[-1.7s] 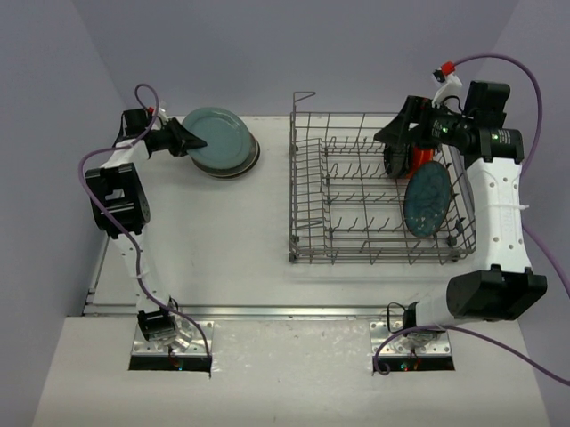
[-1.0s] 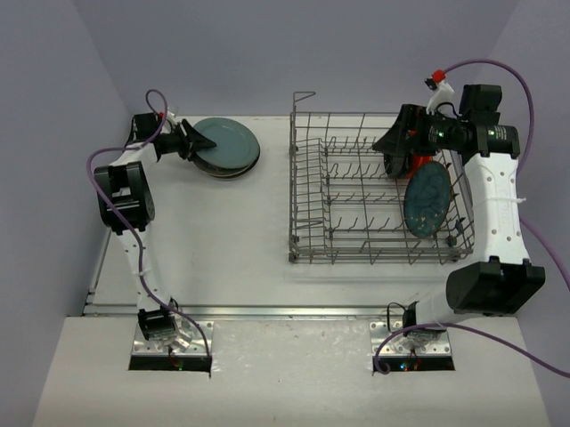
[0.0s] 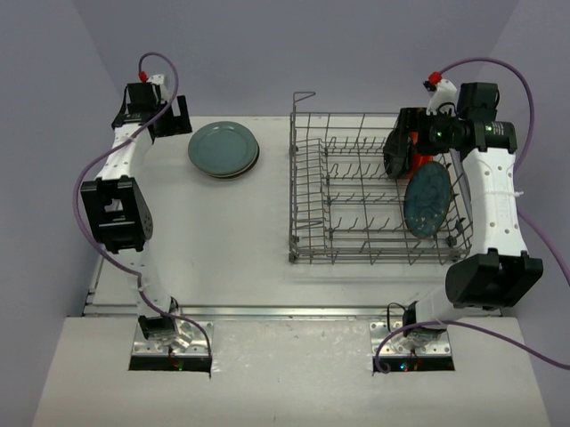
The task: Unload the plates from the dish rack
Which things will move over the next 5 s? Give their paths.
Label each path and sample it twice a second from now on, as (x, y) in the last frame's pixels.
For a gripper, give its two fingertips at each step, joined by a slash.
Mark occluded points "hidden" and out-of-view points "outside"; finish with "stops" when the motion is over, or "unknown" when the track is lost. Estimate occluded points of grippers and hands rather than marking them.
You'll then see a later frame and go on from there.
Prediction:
large dark teal floral plate: (427, 199) (427, 199) (427, 199) (434, 183) (422, 149) (357, 149) (322, 156) (258, 131) (215, 120) (219, 140) (218, 142)
robot's left gripper: (164, 129)/(192, 128) (207, 105)/(238, 121) (208, 111)/(239, 129) (205, 114)/(236, 131) (216, 100)/(248, 117) (290, 119)/(299, 134) (298, 146)/(298, 146) (216, 110)/(216, 110) (201, 133)/(201, 133) (201, 145)/(203, 142) (183, 143)/(198, 138)
robot's right gripper: (387, 148)/(414, 146) (432, 166)/(467, 167) (431, 186)/(447, 187) (445, 183)/(448, 183) (451, 136)/(452, 135) (368, 131)/(369, 131) (343, 132)/(345, 131) (363, 120)/(386, 116) (371, 129)/(395, 132) (372, 133)/(397, 137) (381, 144)/(410, 148)

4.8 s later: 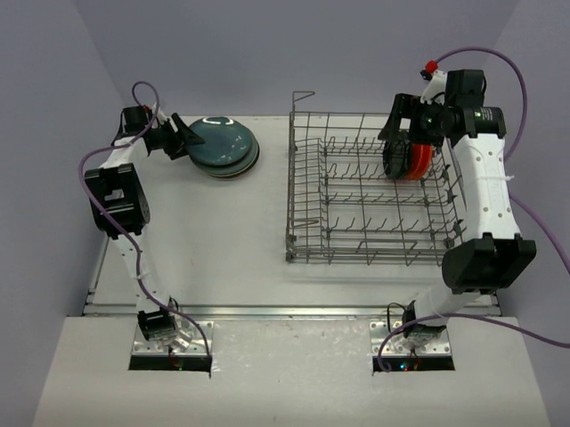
small black plate: (395, 154) (395, 154) (395, 154) (395, 154) (395, 154) (398, 132) (369, 113) (301, 132) (255, 158) (224, 203) (227, 211)
robot's left gripper: (194, 149)/(203, 142) (190, 133)/(211, 138) (195, 126)/(220, 134) (195, 127)/(220, 135) (194, 126)/(220, 134) (191, 120)/(222, 129) (231, 105)/(253, 120) (270, 138)/(277, 146) (232, 148)/(232, 148) (213, 206)/(214, 206) (216, 216)/(217, 216)
robot's right gripper: (381, 136)/(410, 140) (384, 145)/(409, 148) (399, 140)/(409, 140) (399, 140)/(408, 140) (401, 145)/(404, 145) (408, 136)/(410, 135) (392, 97)/(392, 97) (303, 130)/(303, 130) (292, 138)/(305, 126) (338, 125)/(361, 123) (358, 127)/(380, 132)

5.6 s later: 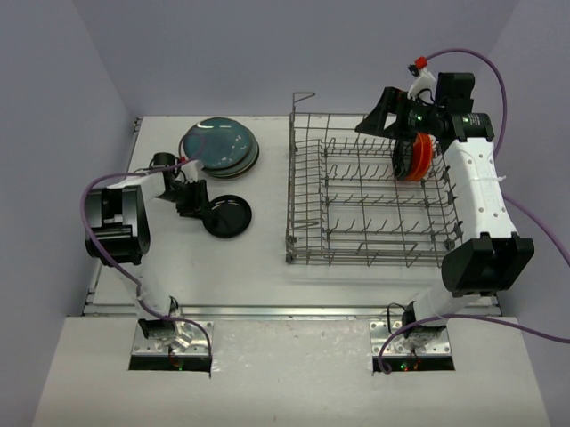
small black plate: (403, 156) (403, 156) (403, 156) (403, 156) (403, 156) (403, 156) (403, 154) (413, 141) (337, 143) (297, 166) (253, 180)
robot's left gripper: (206, 218)/(214, 217) (173, 169)/(180, 169) (169, 156)/(177, 156) (177, 154)/(189, 154) (171, 148)/(184, 148) (172, 121)/(189, 124) (178, 123)/(198, 128) (183, 123)/(210, 131) (263, 129)/(278, 147) (282, 165)/(282, 165) (232, 166)/(232, 166)
robot's right gripper: (359, 128)/(380, 133) (368, 127)/(394, 131) (391, 140)/(422, 140) (390, 150)/(419, 150) (401, 154)/(416, 153) (401, 144)/(413, 143) (405, 151)/(411, 150) (421, 134)/(423, 134) (337, 142)/(338, 141) (306, 157)/(307, 155) (313, 155)/(333, 146)

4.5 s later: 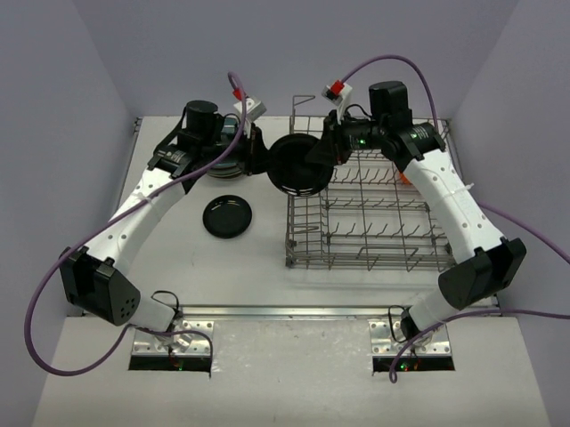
small black plate: (300, 165) (256, 179) (225, 202) (224, 215) stops
small orange plate: (411, 159) (411, 159) (411, 159) (411, 159) (411, 159) (411, 159) (412, 159) (412, 159) (402, 139) (345, 119) (293, 153)
robot's left gripper: (282, 164)/(283, 165) (240, 163)/(240, 163) (210, 219)/(210, 219) (210, 212)/(210, 212) (205, 212)/(215, 211) (187, 165)/(217, 178) (180, 154)/(212, 163) (179, 151)/(212, 161) (185, 150)/(217, 161) (236, 137)/(257, 149) (264, 151)/(266, 152)
robot's right gripper: (307, 157)/(307, 156) (306, 159)/(324, 147) (360, 135)/(385, 136) (374, 140)/(401, 140) (391, 143)/(420, 145) (416, 145)/(426, 146) (418, 146)/(425, 146) (420, 150)/(422, 149) (430, 134)/(430, 134) (361, 108)/(361, 107) (290, 144)/(291, 144)

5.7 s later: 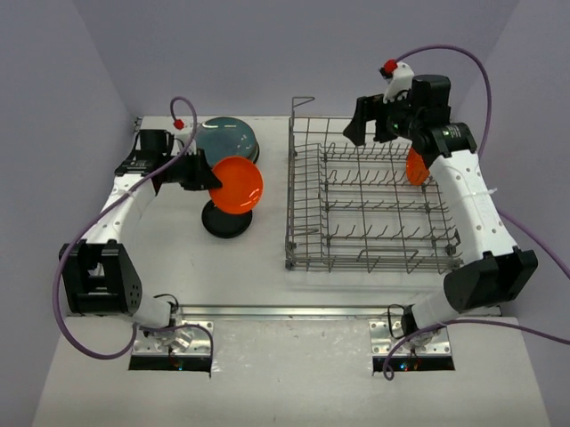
small orange plate: (235, 185) (230, 210) (223, 210) (225, 213) stops
small orange plate: (419, 161) (419, 161) (419, 161) (419, 161) (419, 161) (419, 161) (428, 146) (406, 119) (292, 168) (254, 156) (235, 196)
robot's left gripper: (221, 185)/(221, 185) (213, 207)/(213, 207) (210, 211)/(210, 211) (196, 198)/(215, 197) (204, 159)/(233, 175) (202, 157)/(231, 174) (201, 158)/(230, 174) (231, 157)/(256, 174) (267, 156)/(280, 168) (246, 158)/(246, 158) (221, 203)/(221, 203)
robot's right gripper: (345, 131)/(373, 124) (370, 133)/(397, 136) (369, 134)/(395, 137) (386, 134)/(417, 137) (428, 151)/(455, 154) (426, 156)/(437, 156) (433, 150)/(434, 150) (421, 105)/(423, 104) (298, 162)/(299, 161) (294, 165)/(311, 142) (363, 142)/(390, 139)

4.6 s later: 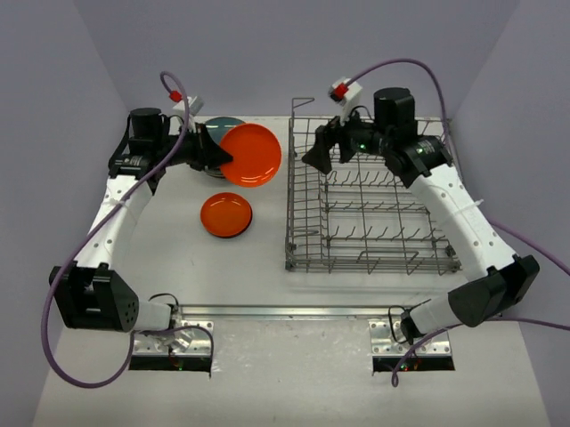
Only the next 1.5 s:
small orange plate: (249, 155) (232, 202) (224, 209) (225, 211)
robot's left gripper: (233, 159)/(233, 159) (218, 205)/(218, 205) (210, 211)/(211, 211) (193, 199)/(211, 196)
robot's right gripper: (306, 155)/(328, 136) (364, 144)/(391, 142) stops

